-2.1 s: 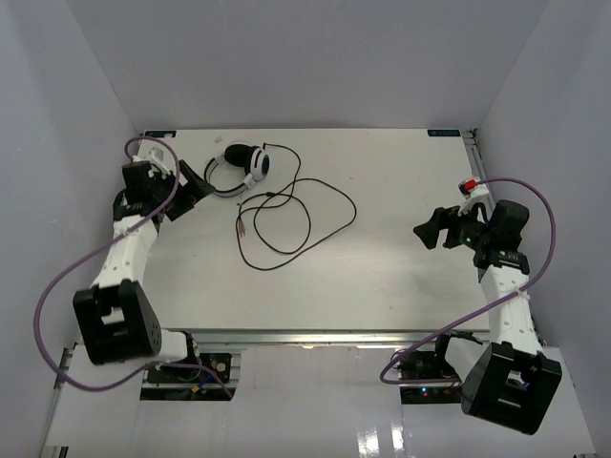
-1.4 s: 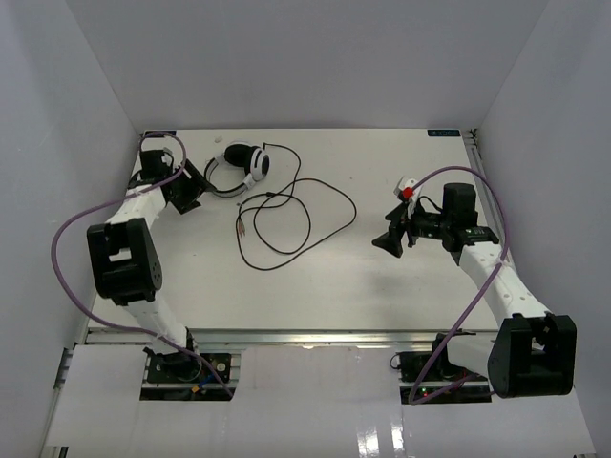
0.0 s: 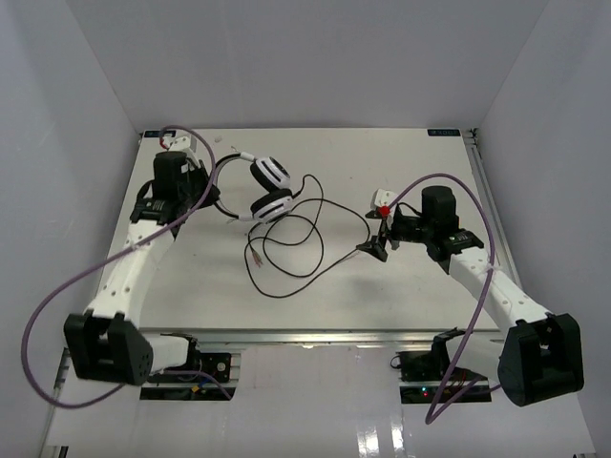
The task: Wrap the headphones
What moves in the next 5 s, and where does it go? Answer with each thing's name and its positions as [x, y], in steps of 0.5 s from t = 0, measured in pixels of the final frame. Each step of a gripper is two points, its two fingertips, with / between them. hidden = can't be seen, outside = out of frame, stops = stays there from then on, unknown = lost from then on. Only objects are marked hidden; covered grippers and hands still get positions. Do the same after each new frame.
white and black headphones: [256, 188] [260, 202] [260, 203] [268, 180] [255, 126] [238, 93] [229, 93] [259, 125] [275, 159] [296, 195] [313, 202]
black headphone cable: [301, 240] [303, 248] [303, 248] [303, 246] [297, 244] [295, 237] [296, 235] [302, 241] [313, 241] [305, 235] [304, 233]
robot's left gripper: [217, 191]/[217, 191] [223, 203]/[223, 203] [224, 208]/[224, 208] [241, 192]/[241, 192] [236, 148]/[236, 148] [219, 123]/[219, 123] [189, 115]/[189, 115] [224, 148]/[224, 148] [237, 175]/[237, 175] [263, 191]/[263, 191] [281, 197]/[281, 197]
robot's right gripper: [355, 246]/[364, 217] [328, 211]/[329, 178] [330, 219]/[332, 187] [303, 240]/[297, 215] [272, 289]/[259, 274] [262, 286]/[257, 280] [259, 252]/[259, 251] [278, 269]/[278, 268] [333, 200]/[333, 199] [320, 169]/[320, 168] [318, 173]/[318, 172]

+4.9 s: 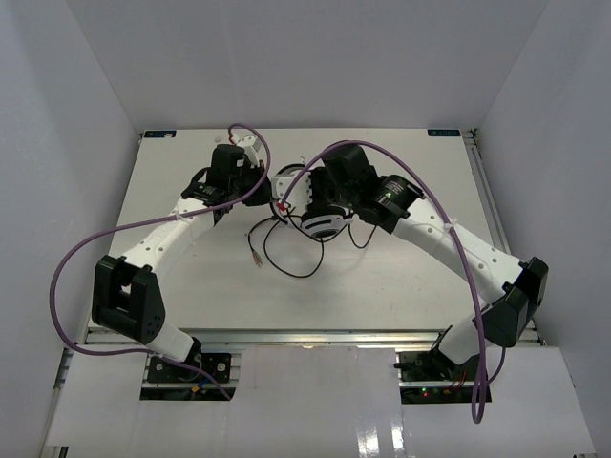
white and black headphones: [311, 201] [326, 208] [327, 204] [326, 166] [296, 110] [264, 96] [288, 172] [319, 217] [317, 211] [308, 200] [299, 189]
black headphone cable: [304, 234] [309, 228] [321, 218] [305, 218] [297, 202] [289, 203] [293, 219] [301, 224] [304, 225] [309, 223] [313, 222]
robot's left gripper: [279, 196]/[279, 196] [295, 197]/[295, 197] [298, 194]/[298, 194] [296, 154]/[296, 154] [260, 121]/[260, 121] [221, 115]/[221, 115] [248, 177]/[248, 177] [292, 194]/[292, 194] [282, 137]/[282, 137] [217, 105]/[217, 105] [251, 158]/[251, 158]
robot's right gripper: [315, 176]/[315, 175] [336, 153]/[336, 152] [352, 158]/[352, 157] [317, 206]/[314, 197] [310, 240]/[309, 236] [293, 218]/[294, 218] [323, 165]/[324, 164] [339, 170]/[341, 166] [312, 234]/[309, 229] [308, 247]/[307, 247] [318, 181]/[318, 180]

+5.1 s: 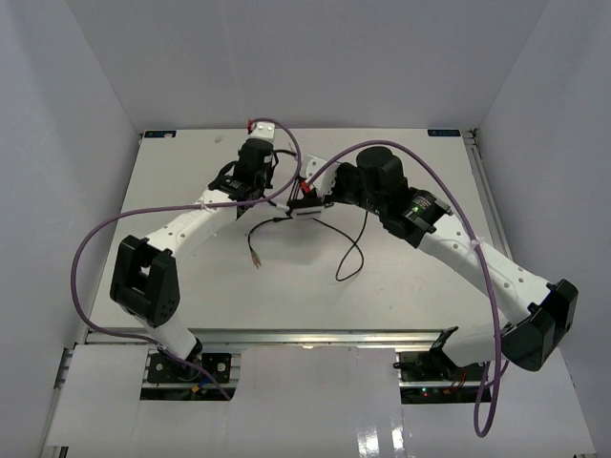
white and black headphones: [298, 187] [316, 205] [328, 175] [315, 136] [284, 104] [304, 209] [316, 193] [318, 127] [291, 85] [293, 146] [308, 227]
black headphone cable: [314, 221] [322, 213] [321, 198] [309, 186] [295, 176] [302, 218] [312, 204] [311, 163] [299, 130] [299, 164] [317, 215]
robot's left gripper: [258, 172]/[258, 172] [290, 177]/[290, 177] [292, 165]/[292, 165] [268, 102]/[268, 102] [237, 114]/[237, 114] [275, 196]/[275, 196] [285, 169]/[285, 169] [274, 113]/[274, 113] [241, 83]/[241, 83] [247, 132]/[247, 132] [284, 204]/[284, 204]
robot's right gripper: [326, 175]/[326, 174] [356, 161]/[358, 159] [339, 187]/[340, 184] [311, 234]/[309, 229] [296, 224]/[296, 223] [336, 175]/[337, 173] [345, 187]/[347, 183] [308, 222]/[306, 217] [301, 267]/[301, 266] [304, 193]/[304, 192] [345, 176]/[345, 175]

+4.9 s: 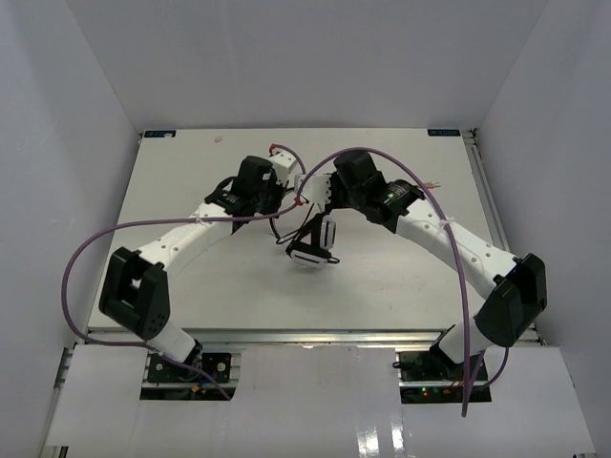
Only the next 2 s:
white and black headphones: [305, 229] [321, 219] [310, 220] [284, 224] [282, 215]
black headphone cable: [316, 216] [323, 211] [309, 218] [284, 225] [282, 222]
robot's left gripper: [279, 203]/[279, 203] [288, 196]/[288, 196] [277, 216]/[277, 216] [250, 231]/[250, 231] [252, 234]/[252, 234]
robot's right gripper: [344, 184]/[344, 184] [335, 201]/[335, 200] [313, 230]/[313, 228] [313, 233]/[316, 229] [320, 248]/[324, 244]

